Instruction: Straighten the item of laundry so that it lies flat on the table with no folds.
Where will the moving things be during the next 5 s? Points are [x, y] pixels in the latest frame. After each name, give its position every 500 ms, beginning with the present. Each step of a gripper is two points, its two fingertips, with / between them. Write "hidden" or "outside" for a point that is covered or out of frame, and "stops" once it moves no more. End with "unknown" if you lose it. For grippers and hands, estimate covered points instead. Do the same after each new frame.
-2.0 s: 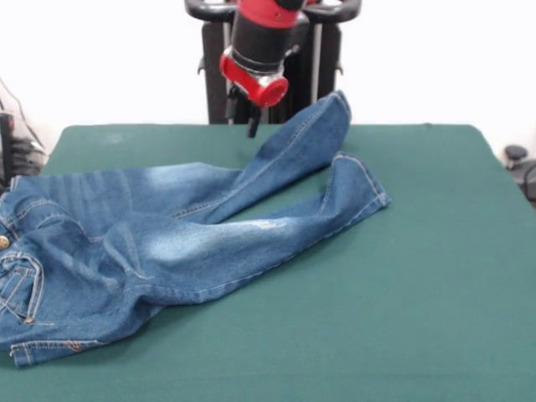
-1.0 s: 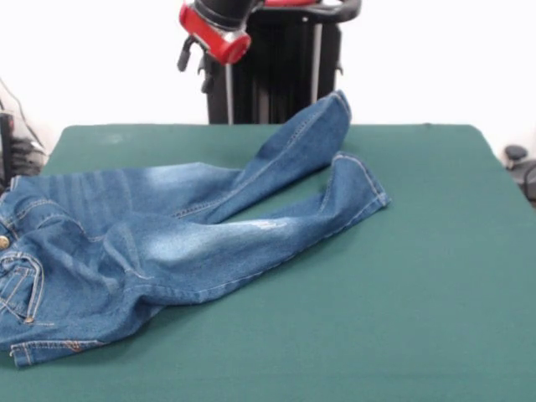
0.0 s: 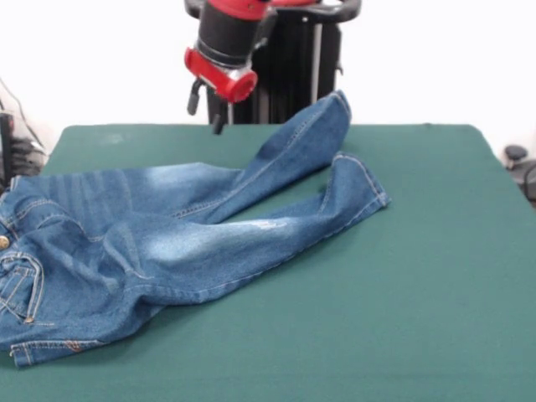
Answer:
gripper: [213, 131]/[195, 116] [255, 138]/[236, 124] [289, 132]/[270, 118] [293, 143]/[276, 129] [294, 142]/[277, 128] [297, 142]/[280, 129] [321, 148]/[302, 136] [345, 157]/[324, 147] stops

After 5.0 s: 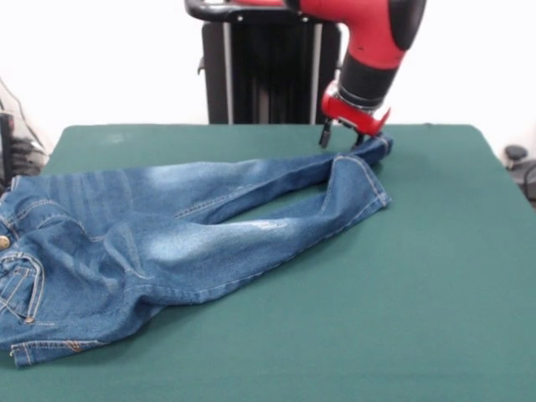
gripper: [347, 158]/[327, 148] [349, 163]/[328, 152] [359, 166]/[337, 156] [374, 146]/[349, 136] [386, 116]/[359, 106] [374, 138]/[347, 127] [344, 199]/[319, 187] [331, 217]/[307, 205] [324, 215]/[312, 210] [316, 212]/[316, 212] [318, 211]/[318, 211]

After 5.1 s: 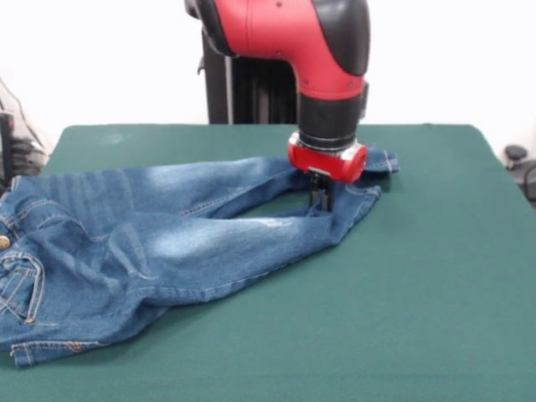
blue jeans: [171, 235] [188, 231] [195, 232] [189, 233] [182, 232] [183, 230] [193, 229] [196, 230] [208, 229] [214, 226] [214, 225]
gripper: [321, 212]/[321, 211] [391, 219]/[391, 219] [409, 221]/[409, 221] [383, 221]/[383, 221] [312, 196]/[312, 196] [335, 177]/[335, 177] [396, 181]/[396, 181] [407, 192]/[407, 192] [418, 198]/[418, 198] [417, 194]/[417, 194] [412, 189]/[412, 189]

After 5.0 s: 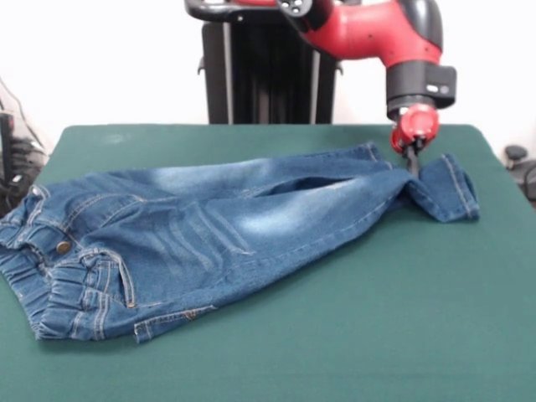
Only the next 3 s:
gripper: [412, 189]/[412, 189] [416, 182]/[410, 186] [422, 157]/[416, 156] [422, 141]/[415, 139] [358, 160]/[355, 155] [329, 175]/[326, 167] [304, 157]/[304, 143]

